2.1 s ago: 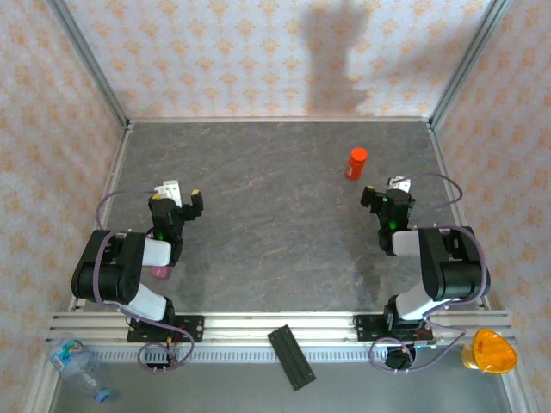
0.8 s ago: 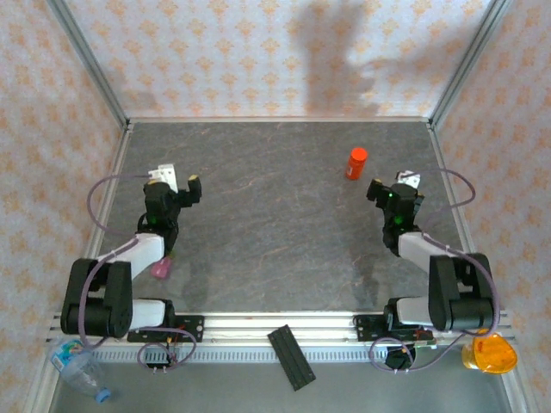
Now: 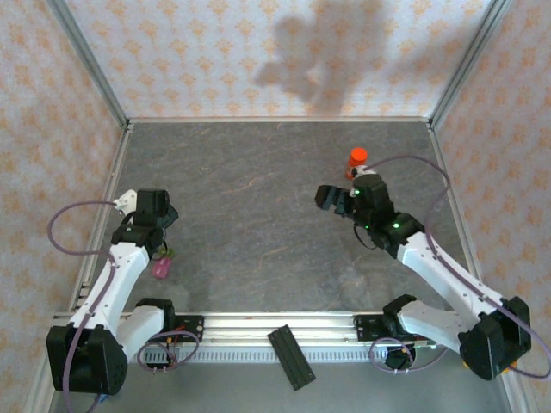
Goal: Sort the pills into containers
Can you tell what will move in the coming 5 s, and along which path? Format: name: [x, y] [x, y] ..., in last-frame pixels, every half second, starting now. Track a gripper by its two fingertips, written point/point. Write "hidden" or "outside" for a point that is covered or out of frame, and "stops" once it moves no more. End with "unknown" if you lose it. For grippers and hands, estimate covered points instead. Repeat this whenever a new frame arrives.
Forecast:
pink and green pill box: [163, 263] [163, 263] [169, 263] [176, 263] [178, 262] [179, 262] [186, 261] [196, 261] stops
robot's left gripper: [134, 231]/[160, 209] [144, 259]/[168, 238] [162, 255]/[185, 233] [178, 247]/[200, 226] [149, 258]/[172, 233] [151, 269]/[175, 246] [170, 257]/[193, 236] [185, 246]/[209, 227] [170, 259]/[194, 237] [181, 261]/[204, 240] [194, 257]/[218, 239]
robot's right gripper: [323, 191]/[351, 197] [285, 208]/[314, 206] [283, 206]/[312, 204] [279, 203]/[308, 203] [278, 204]/[307, 204] [278, 202]/[307, 202] [277, 199]/[306, 199] [278, 201]/[308, 200] [280, 204]/[310, 203] [282, 204]/[312, 202] [286, 203]/[317, 202]

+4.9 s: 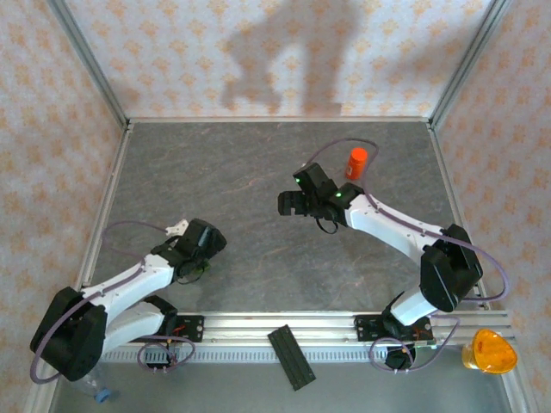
pink and green pill box: [198, 262] hidden [249, 245] [248, 244] [248, 244] [246, 242] [242, 241] [241, 240] [240, 240] hidden hidden
robot's left gripper: [193, 257]/[217, 239] [203, 252]/[229, 237] [238, 235]/[263, 220] [219, 218]/[241, 199] [180, 212]/[201, 191] [171, 211]/[191, 189] [169, 211]/[188, 189] [165, 211]/[183, 188] stops
robot's right gripper: [286, 203]/[316, 202] [292, 199]/[323, 199] [294, 201]/[324, 200] [282, 216]/[312, 218] [252, 233]/[281, 239] [234, 230]/[262, 239] [219, 220]/[248, 228] [224, 239]/[251, 237] [229, 246]/[252, 243] [232, 248]/[251, 245] [237, 247]/[247, 245]

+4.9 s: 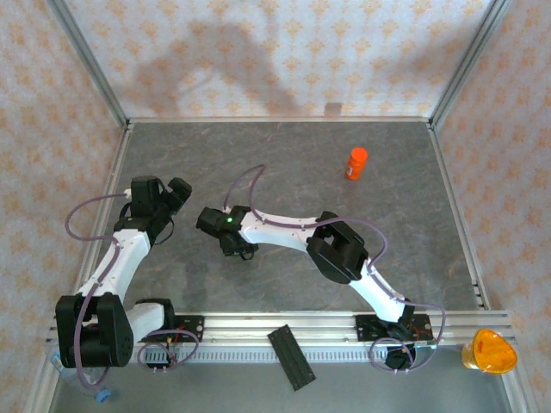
pink and green pill box: hidden hidden [288, 181] [291, 187] [292, 190] [293, 190] [293, 189] [293, 189] [293, 189] [294, 193] [295, 196]
robot's left gripper: [166, 211]/[184, 188] [177, 203]/[193, 181] [234, 191]/[248, 174] [267, 183]/[277, 167] [281, 186]/[290, 170] [286, 183]/[294, 166] [285, 182]/[294, 165] [283, 183]/[293, 167] [286, 186]/[296, 170] [289, 184]/[299, 168] [291, 176]/[301, 159]
robot's right gripper: [235, 248]/[247, 246] [257, 221]/[268, 219] [286, 192]/[295, 190] [291, 201]/[299, 199] stops

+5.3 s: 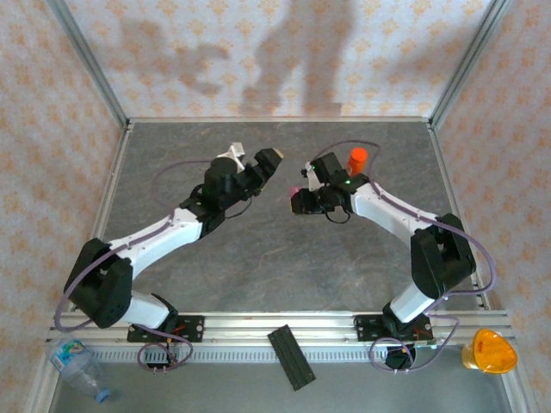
pink and green pill box: [296, 198] [290, 196] [285, 195] stops
robot's left gripper: [269, 172]/[281, 155] [260, 193]/[274, 177] [268, 194]/[280, 178] [270, 191]/[281, 175] [272, 189]/[283, 174] [273, 190]/[285, 175] [282, 181]/[293, 165] [270, 183]/[283, 168] [271, 192]/[284, 176] stops
robot's right gripper: [295, 207]/[303, 206] [290, 214]/[298, 213] [281, 206]/[289, 205] stops

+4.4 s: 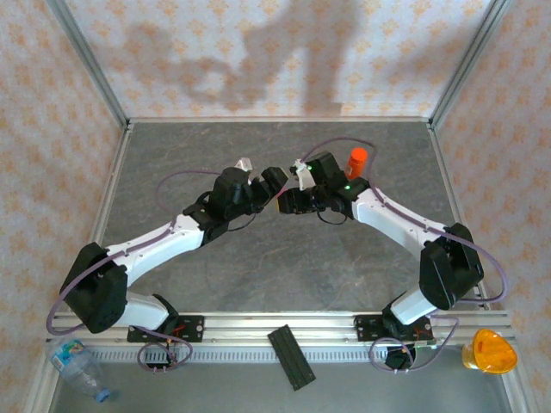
pink and green pill box: [282, 196] [283, 196] [283, 196] [283, 195] [282, 196] [280, 208] [282, 205] [281, 204] [281, 204] [281, 202] [281, 207]
robot's left gripper: [273, 191]/[286, 176] [272, 190]/[285, 175] [274, 190]/[286, 175] [277, 188]/[289, 173] [280, 184]/[292, 169] [253, 193]/[265, 178] [262, 203]/[273, 188] [268, 201]/[278, 186] [270, 200]/[279, 185] [272, 197]/[279, 182] [273, 194]/[279, 179]
robot's right gripper: [279, 205]/[287, 204] [279, 205]/[287, 204] [279, 205]/[287, 204] [280, 205]/[288, 204] [279, 205]/[287, 205] [281, 218]/[289, 213] [282, 216]/[290, 211] [278, 216]/[286, 211] [278, 215]/[287, 211] stops

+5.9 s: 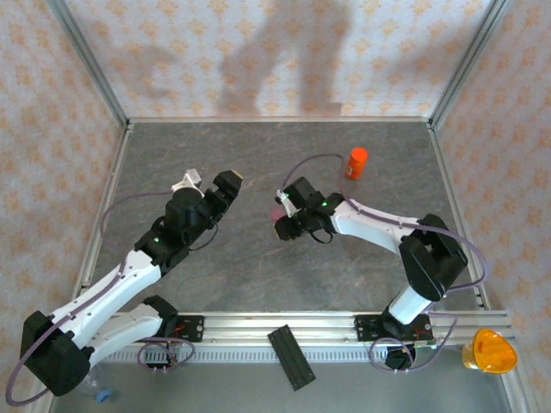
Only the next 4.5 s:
pink and green pill box: [281, 219] [284, 231] [286, 232] stops
robot's left gripper: [227, 195]/[239, 176] [223, 208]/[242, 190] [224, 210]/[244, 192] [226, 211]/[246, 193] [231, 201]/[256, 190] [247, 217]/[275, 225] [257, 224]/[283, 236] [262, 223]/[287, 239] [263, 222]/[286, 239] [260, 215]/[284, 232]
robot's right gripper: [281, 231]/[289, 226] [283, 245]/[296, 237] [287, 249]/[305, 237] [301, 238]/[321, 229] [308, 222]/[331, 219] [297, 220]/[318, 223] [298, 223]/[319, 226] stops

